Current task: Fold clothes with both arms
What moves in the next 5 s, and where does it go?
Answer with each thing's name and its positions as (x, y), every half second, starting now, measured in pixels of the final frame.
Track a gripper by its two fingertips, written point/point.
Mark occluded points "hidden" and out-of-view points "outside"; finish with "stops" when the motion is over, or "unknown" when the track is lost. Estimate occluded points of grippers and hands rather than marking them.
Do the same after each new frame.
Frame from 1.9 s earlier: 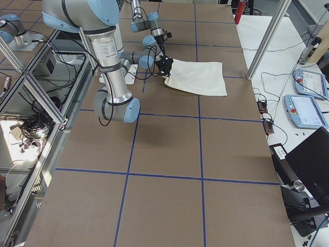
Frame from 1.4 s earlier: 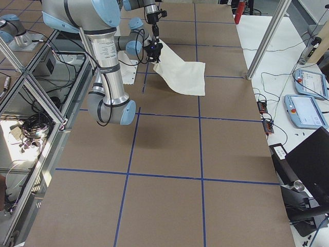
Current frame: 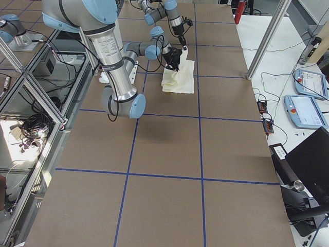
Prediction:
robot's left gripper: (185, 50)/(185, 50) (190, 58)/(190, 58) (190, 59)/(190, 59) (189, 57)/(189, 58) (188, 46)/(187, 50) stops
robot's right gripper: (178, 71)/(178, 72) (184, 76)/(184, 76) (187, 78)/(186, 78) (190, 74)/(188, 77) (185, 67)/(181, 75) (183, 74)/(181, 81) (192, 81)/(191, 88) (209, 86)/(208, 93) (208, 75)/(207, 83) (200, 73)/(198, 81) (198, 78)/(197, 80)

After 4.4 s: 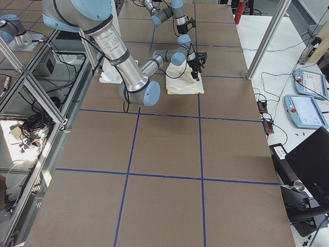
robot's left gripper: (187, 46)/(187, 50) (187, 46)/(187, 50) (187, 46)/(187, 50) (187, 46)/(187, 50) (187, 46)/(187, 50) (187, 47)/(187, 50) (187, 47)/(187, 50) (187, 47)/(187, 50) (187, 47)/(187, 50) (187, 48)/(186, 51) (184, 56)/(185, 57)
robot's right gripper: (200, 73)/(198, 81) (198, 77)/(197, 81) (197, 79)/(197, 79) (202, 84)/(202, 84) (204, 83)/(204, 83) (201, 77)/(199, 83) (197, 79)/(195, 84) (201, 83)/(201, 83) (205, 87)/(205, 87) (208, 86)/(208, 88) (214, 78)/(213, 86)

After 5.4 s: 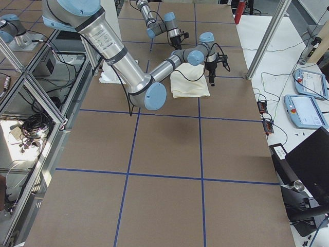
robot's left gripper: (180, 60)/(182, 61) (179, 62)/(181, 62) (185, 60)/(188, 60) (183, 62)/(186, 63) (179, 65)/(181, 66) (175, 66)/(175, 66) (173, 66)/(173, 67) (172, 66)/(172, 66) (171, 66)/(171, 66) (171, 65)/(171, 65) (170, 57)/(170, 57)

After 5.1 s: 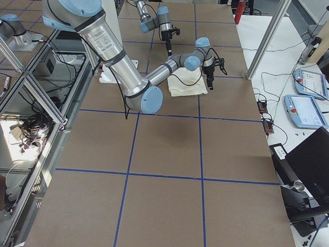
robot's left gripper: (170, 57)/(170, 56) (173, 62)/(174, 63) (172, 65)/(173, 67) (170, 67)/(171, 68) (173, 63)/(173, 64) (183, 54)/(184, 56) (193, 30)/(191, 34) (194, 6)/(190, 12) outside outside outside
robot's right gripper: (212, 81)/(212, 89) (212, 81)/(212, 90) (212, 81)/(211, 90) (212, 81)/(211, 90) (212, 79)/(211, 88) (214, 79)/(213, 88) (218, 87)/(220, 97) (210, 116)/(217, 130) (181, 156)/(184, 174) (170, 160)/(171, 179) (167, 158)/(168, 178)

